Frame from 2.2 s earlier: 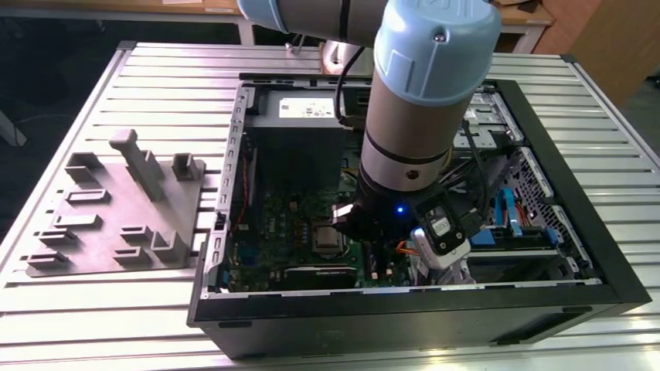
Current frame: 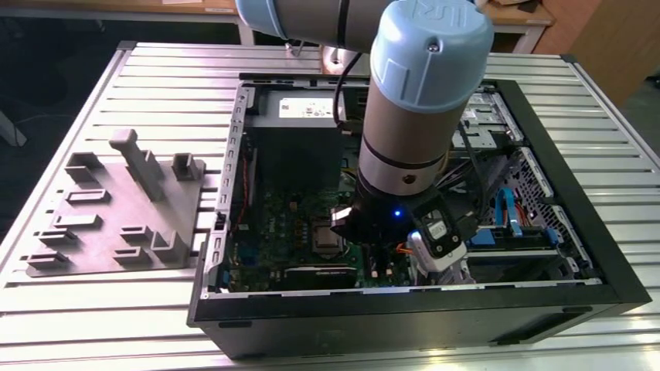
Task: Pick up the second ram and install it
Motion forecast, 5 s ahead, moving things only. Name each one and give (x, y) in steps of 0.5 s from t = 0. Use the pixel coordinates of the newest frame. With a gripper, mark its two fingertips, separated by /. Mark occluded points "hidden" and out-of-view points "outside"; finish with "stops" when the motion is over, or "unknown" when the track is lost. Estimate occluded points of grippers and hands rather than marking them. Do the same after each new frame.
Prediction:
gripper: (378, 258)/(377, 258) (377, 258)/(377, 258) (377, 258)/(377, 258) (379, 253)/(379, 253) (380, 248)/(380, 248) (380, 247)/(380, 247) (379, 240)/(379, 240) (378, 231)/(377, 231) (377, 227)/(377, 227) stops

